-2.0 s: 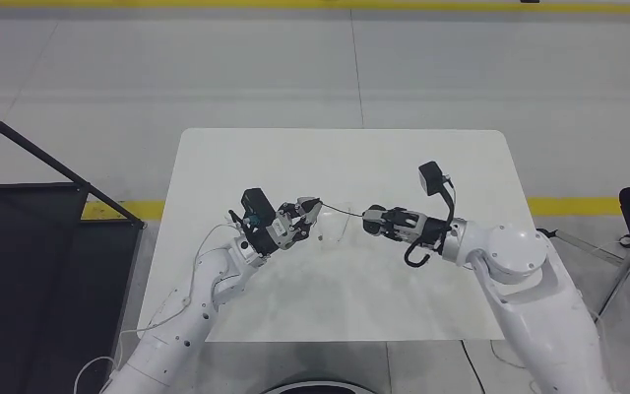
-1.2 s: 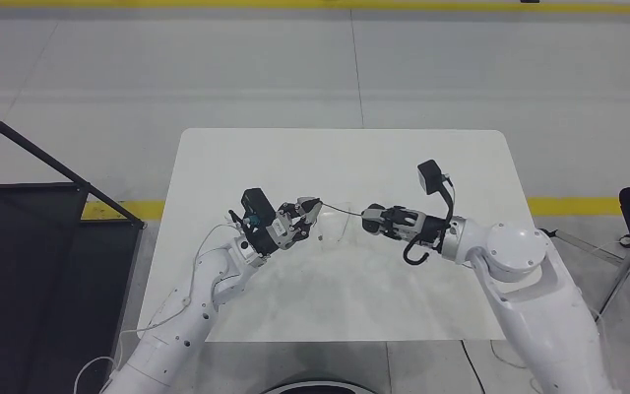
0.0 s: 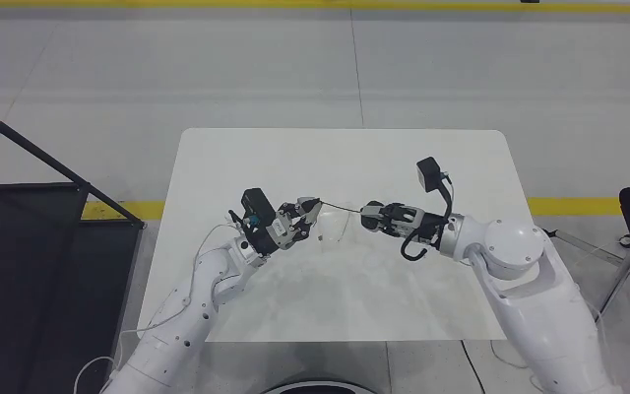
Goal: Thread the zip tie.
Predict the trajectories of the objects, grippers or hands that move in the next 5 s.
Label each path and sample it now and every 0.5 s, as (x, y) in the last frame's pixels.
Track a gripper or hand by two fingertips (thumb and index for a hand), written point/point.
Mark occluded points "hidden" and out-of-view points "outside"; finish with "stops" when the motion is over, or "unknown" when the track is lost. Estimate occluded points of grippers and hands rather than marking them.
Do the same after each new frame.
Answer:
black zip tie: (343, 209) (346, 210) (344, 210) (341, 218) (352, 222) (348, 218) (338, 205) stops
robot's right gripper: (361, 210)/(361, 210) (366, 213)/(366, 213) (366, 213)/(366, 214) (361, 224)/(361, 224) (373, 228)/(374, 228) (368, 225)/(369, 225) (357, 213)/(357, 213) stops

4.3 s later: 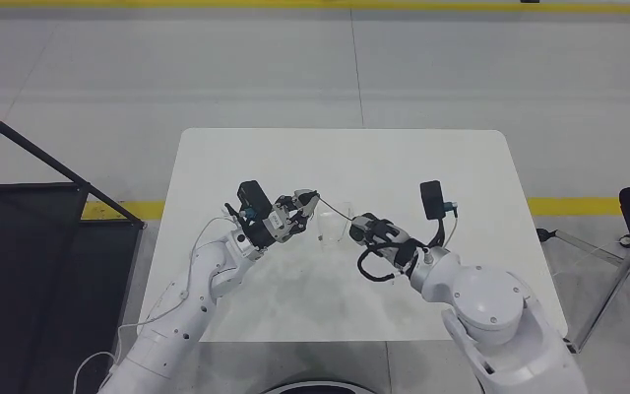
robot's right gripper: (355, 219)/(355, 219) (355, 216)/(355, 217) (355, 214)/(355, 214) (353, 211)/(354, 211) (353, 207)/(353, 208) (354, 205)/(354, 206) (353, 207)/(354, 208) (354, 206)/(354, 206) (354, 208)/(354, 208) (357, 214)/(357, 214) (355, 213)/(355, 214)

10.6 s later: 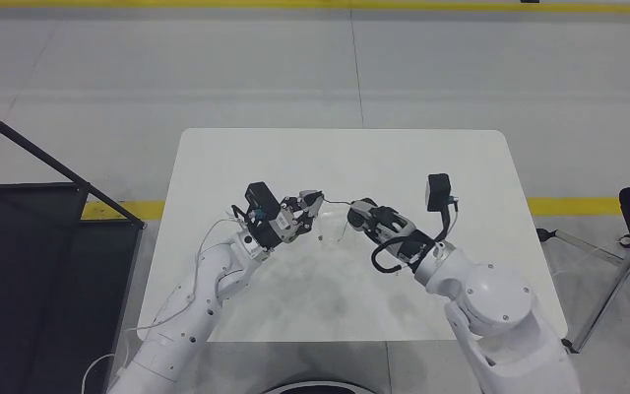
left robot hand: (323, 196)/(320, 192) (321, 194)/(317, 190) (318, 190)/(314, 186) stops

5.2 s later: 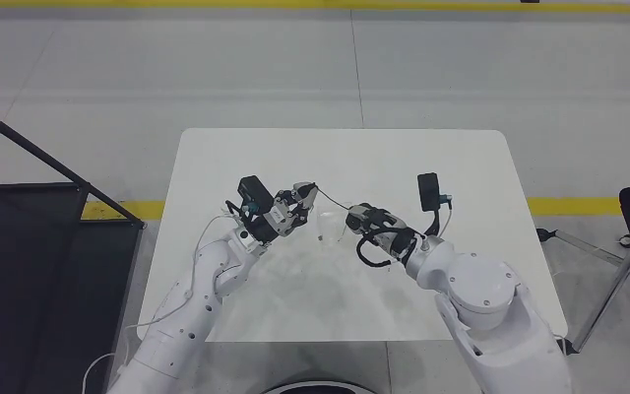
black zip tie: (333, 200) (331, 200) (331, 198) (329, 196) (327, 189) (325, 185) (323, 191) (324, 193) stops
robot's right gripper: (351, 208)/(351, 209) (349, 207)/(350, 207) (349, 203)/(349, 203) (346, 199)/(346, 199) (344, 194)/(344, 194) (341, 197)/(341, 197) (339, 204)/(339, 205) (339, 210)/(339, 210) (340, 205)/(340, 205) (345, 201)/(345, 201) (343, 195)/(343, 195)

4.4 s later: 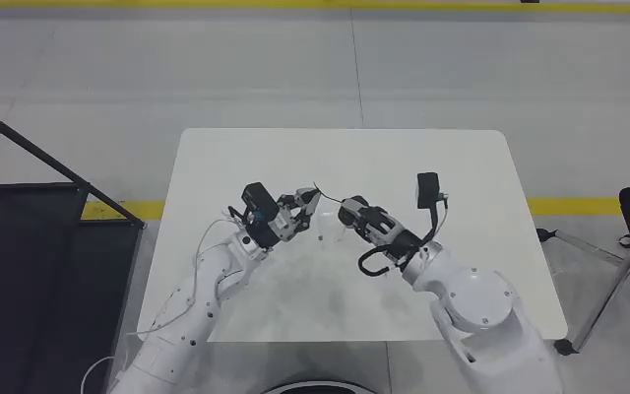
black zip tie: (327, 196) (324, 196) (320, 197) (318, 197) (318, 196) (323, 191) (328, 185) stops
black zip tie: (316, 203) (314, 202) (312, 202) (310, 201) (311, 202) (319, 200) (328, 198) (333, 197) stops
robot's left gripper: (320, 190)/(320, 190) (320, 192)/(321, 193) (318, 190)/(318, 190) (311, 187)/(311, 188) (307, 181)/(307, 182) (307, 172)/(307, 172) (327, 177)/(328, 177) stops
robot's right gripper: (344, 201)/(344, 201) (344, 196)/(345, 196) (339, 195)/(341, 201) (356, 202)/(368, 230) (359, 205)/(369, 231) (366, 228)/(366, 229) (342, 232)/(343, 225) (333, 218)/(333, 215) (332, 213)/(332, 211) stops

